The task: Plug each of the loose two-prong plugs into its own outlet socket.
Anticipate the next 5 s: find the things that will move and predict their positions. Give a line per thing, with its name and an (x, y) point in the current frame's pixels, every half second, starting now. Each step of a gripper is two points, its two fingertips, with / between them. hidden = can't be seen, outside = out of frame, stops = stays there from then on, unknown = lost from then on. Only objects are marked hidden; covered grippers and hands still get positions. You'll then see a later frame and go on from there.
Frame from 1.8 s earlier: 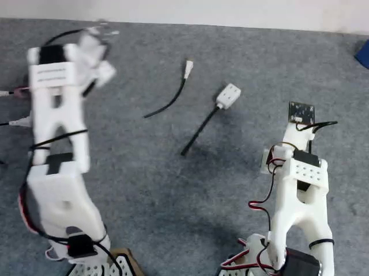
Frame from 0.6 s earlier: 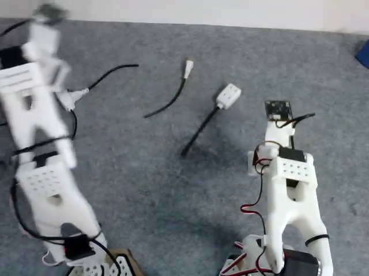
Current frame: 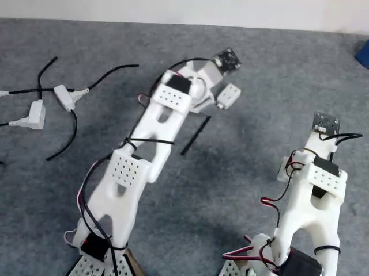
white outlet socket with black cord: (216, 112) hidden hidden hidden (175, 119) (178, 111) (181, 100) hidden hidden hidden hidden
left gripper: (193, 103)/(210, 116) (211, 103)/(235, 114) (207, 105)/(222, 113) (199, 107)/(206, 113) (177, 115)/(183, 120) (174, 107)/(181, 111) (177, 94)/(184, 99) (176, 95)/(182, 101) (175, 97)/(181, 102) (174, 100)/(180, 105) (180, 114)/(186, 119)
right gripper: (288, 178)/(296, 181) (284, 179)/(292, 181) (282, 179)/(291, 181) (281, 180)/(289, 182) (276, 183)/(285, 185) (276, 184)/(284, 186) (276, 185)/(284, 186) (273, 185)/(282, 186) stops

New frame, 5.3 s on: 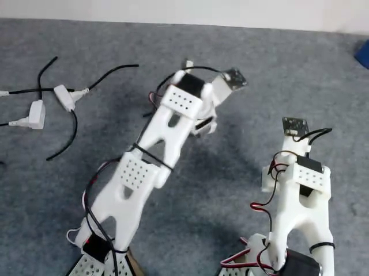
white outlet socket with black cord: (191, 137) (157, 176) (134, 177) (132, 161) (132, 162) (131, 163) (130, 163) hidden hidden (138, 168) (141, 171)
left gripper: (189, 131)/(196, 136) (163, 169)/(170, 175) (139, 172)/(152, 181) (121, 138)/(137, 147) (125, 144)/(140, 153) (129, 150)/(143, 159) (138, 158)/(151, 166) (153, 166)/(165, 175) (164, 154)/(175, 163) (117, 134)/(129, 143) (138, 143)/(149, 150)
right gripper: (272, 187)/(281, 188) (272, 190)/(280, 191) (271, 191)/(280, 192) (269, 192)/(278, 193) (261, 194)/(269, 193) (252, 195)/(261, 194) (247, 195)/(255, 194) stops

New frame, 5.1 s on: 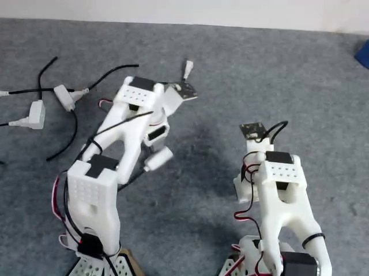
white outlet socket with black cord: (142, 171) (146, 176) (149, 183) stops
left gripper: (142, 145)/(153, 152) (157, 157)/(169, 163) (168, 167)/(179, 173) (156, 145)/(167, 154) (139, 110)/(151, 119) (140, 107)/(155, 116) (147, 107)/(160, 115) (154, 108)/(164, 114) (162, 108)/(168, 113) (176, 128)/(183, 134) (193, 152)/(200, 161)
right gripper: (249, 195)/(258, 194) (249, 197)/(258, 195) (249, 197)/(258, 195) (250, 197)/(258, 195) (254, 193)/(263, 192) (255, 170)/(264, 169) (260, 167)/(270, 166) (267, 169)/(277, 170) (274, 172)/(284, 173) (280, 179)/(290, 182) (286, 188)/(295, 191)

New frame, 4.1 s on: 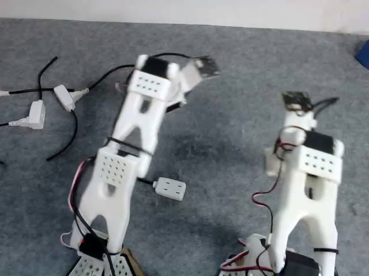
left gripper: (163, 108)/(169, 113) (180, 133)/(186, 140) (196, 157)/(204, 167) (213, 182)/(221, 194) (136, 117)/(150, 126) (86, 100)/(101, 107) (77, 104)/(93, 110) (70, 108)/(86, 114) (64, 109)/(80, 114) stops
right gripper: (276, 172)/(285, 174) (281, 181)/(291, 184) (287, 190)/(296, 193) (292, 198)/(302, 202) (254, 187)/(268, 192) (243, 183)/(257, 193) (250, 185)/(259, 198) (254, 183)/(260, 199) (260, 182)/(264, 198) (256, 182)/(263, 197) (252, 179)/(262, 193)

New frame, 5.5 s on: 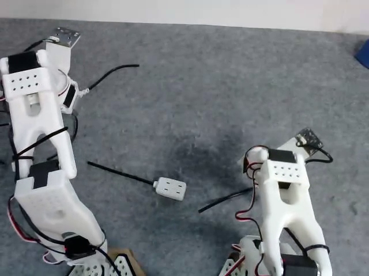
white two-prong plug with black cord: (244, 193) (244, 193) (244, 193) (244, 193) (244, 193) (240, 190) (242, 183) (230, 180) (215, 179) (200, 185) (195, 195)
left gripper: (61, 109)/(77, 115) (59, 110)/(76, 116) (55, 112)/(73, 117) (53, 113)/(72, 117) (51, 116)/(69, 122) (51, 117)/(69, 123) (49, 117)/(67, 123) (57, 111)/(75, 117) (67, 104)/(87, 110) (71, 106)/(111, 115) (83, 124)/(135, 140)
right gripper: (253, 175)/(261, 191) (253, 181)/(261, 196) (253, 180)/(261, 196) (254, 183)/(260, 195) (255, 185)/(259, 192) (253, 181)/(256, 187) (250, 168)/(255, 172) (227, 161)/(232, 162) (200, 155)/(205, 153) (180, 161)/(186, 157) (176, 173)/(182, 169)

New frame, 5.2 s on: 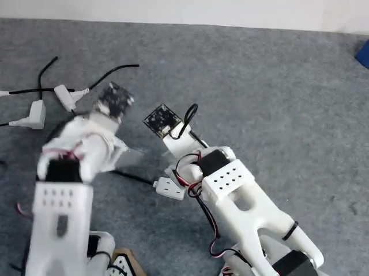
white two-prong plug with black cord: (196, 198) (195, 215) (193, 217) (191, 219) (192, 221) (195, 220) (195, 217) hidden hidden (196, 199) (196, 209)
left gripper: (92, 133)/(143, 154) (103, 129)/(155, 157) (106, 129)/(157, 160) (110, 129)/(159, 163) (113, 131)/(162, 164) (112, 133)/(164, 161) (107, 134)/(159, 159) (101, 137)/(154, 161) (104, 139)/(158, 164) (117, 151)/(161, 180) (93, 147)/(139, 168)
right gripper: (178, 178)/(183, 174) (178, 192)/(183, 187) (174, 195)/(180, 190) (171, 198)/(177, 193) (169, 199)/(174, 194) (168, 197)/(173, 192) (166, 192)/(172, 187) (164, 188)/(169, 183) (166, 192)/(172, 186) (166, 178)/(172, 173) (172, 188)/(177, 182)

